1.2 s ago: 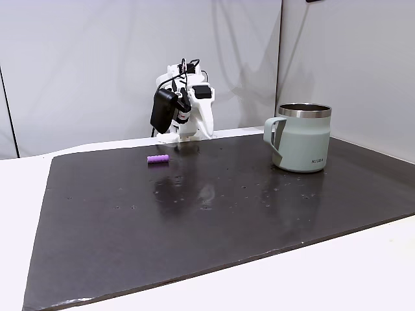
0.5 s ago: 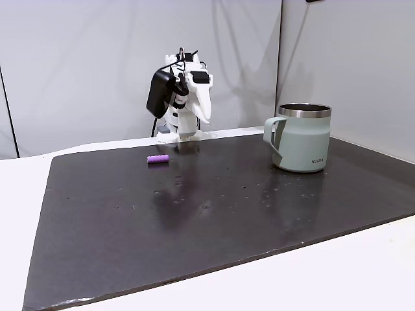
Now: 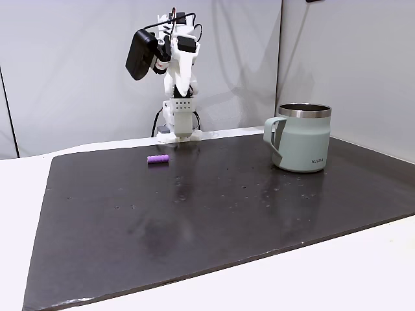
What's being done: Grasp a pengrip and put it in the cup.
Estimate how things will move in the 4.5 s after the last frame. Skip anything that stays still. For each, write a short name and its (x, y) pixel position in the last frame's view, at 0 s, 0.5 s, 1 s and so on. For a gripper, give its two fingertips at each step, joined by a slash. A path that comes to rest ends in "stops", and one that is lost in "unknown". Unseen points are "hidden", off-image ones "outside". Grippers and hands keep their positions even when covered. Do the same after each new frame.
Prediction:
purple pen grip: (158, 159) (158, 159) (158, 159) (158, 159) (158, 159) (175, 141) (205, 110) (242, 86) (285, 76) (303, 76)
white robot gripper: (184, 96)/(182, 95) (174, 115)/(171, 112) (164, 133)/(161, 130) (157, 149)/(154, 144) (156, 160)/(154, 156) (172, 145)/(171, 141) (201, 112)/(199, 110) (238, 86)/(235, 85) (282, 76)/(277, 76) (302, 76)/(296, 77)

